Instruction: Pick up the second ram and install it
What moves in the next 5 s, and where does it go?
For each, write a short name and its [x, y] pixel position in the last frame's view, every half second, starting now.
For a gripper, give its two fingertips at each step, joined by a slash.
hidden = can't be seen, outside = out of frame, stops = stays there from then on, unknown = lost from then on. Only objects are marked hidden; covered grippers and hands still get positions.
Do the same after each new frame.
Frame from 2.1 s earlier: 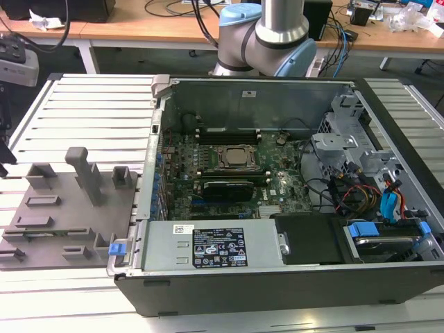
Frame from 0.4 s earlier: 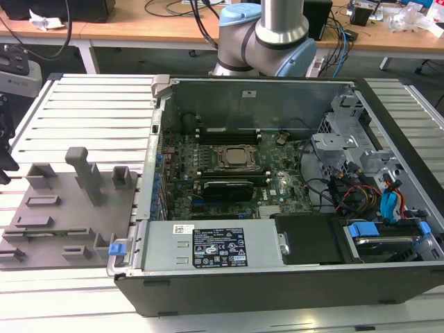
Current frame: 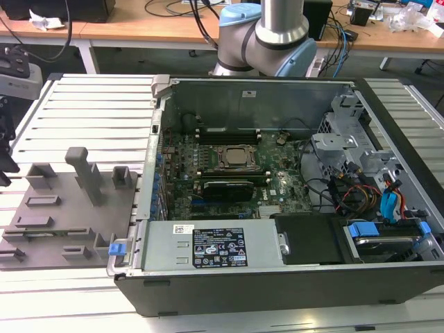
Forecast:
black robot gripper: [18, 170]/[9, 184] [19, 175]/[10, 188] [22, 178]/[14, 191] [25, 182]/[17, 195] [27, 184]/[18, 197] [27, 185]/[20, 199] [29, 186]/[21, 200] [30, 188]/[22, 202] [31, 190]/[23, 203] [33, 191]/[25, 205] [34, 193]/[26, 207]

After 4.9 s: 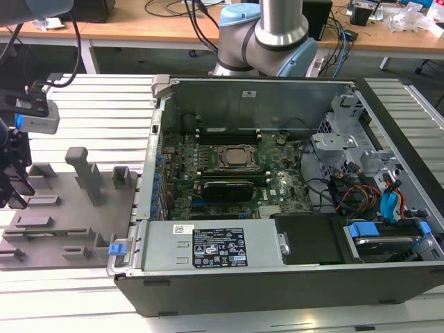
black robot gripper: [34, 193]/[26, 206] [35, 195]/[27, 208] [37, 197]/[29, 211] [38, 199]/[31, 213] [39, 200]/[32, 214] [40, 202]/[33, 216] [41, 203]/[34, 217] [42, 204]/[35, 218] [43, 206]/[36, 219] [45, 208]/[38, 222] [46, 211]/[40, 224]

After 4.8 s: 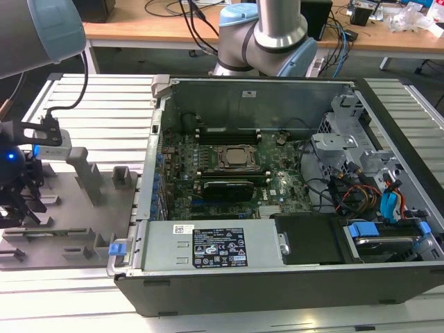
black robot gripper: [46, 210]/[39, 223] [47, 212]/[41, 225] [48, 213]/[42, 226] [50, 215]/[43, 229] [51, 218]/[45, 231] [52, 221]/[46, 234] [53, 224]/[47, 237] [55, 226]/[50, 238] [55, 228]/[51, 237] [54, 231]/[52, 234] [53, 230]/[52, 233]

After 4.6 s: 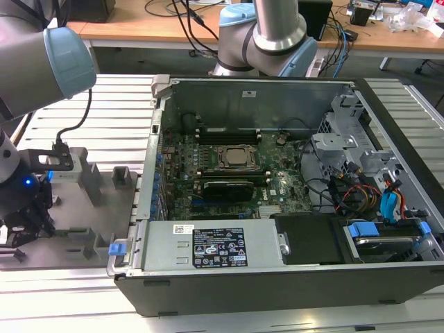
green RAM stick: [46, 233] [46, 232] [45, 232] [45, 231] [43, 230] [42, 228] [41, 226] [39, 224] [37, 222] [35, 220] [33, 217]
black robot gripper: [53, 231]/[52, 234] [53, 230]/[52, 233] [53, 229]/[51, 232] [52, 228]/[51, 231] [51, 227]/[50, 230] [50, 226]/[48, 229] [48, 224]/[47, 227] [47, 222]/[45, 225] [45, 220]/[44, 223] [43, 217]/[42, 220] [41, 214]/[40, 217]

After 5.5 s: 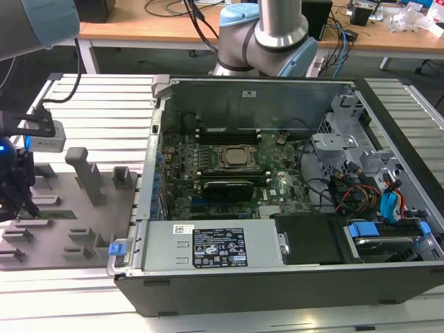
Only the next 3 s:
green RAM stick: [31, 215] [28, 211] [25, 207] [22, 204] [19, 200] [17, 197] [14, 193]
black robot gripper: [39, 212]/[37, 214] [35, 208]/[34, 211] [32, 204]/[31, 207] [29, 200]/[28, 203] [26, 197]/[25, 199] [23, 193]/[22, 196] [21, 189]/[19, 192]

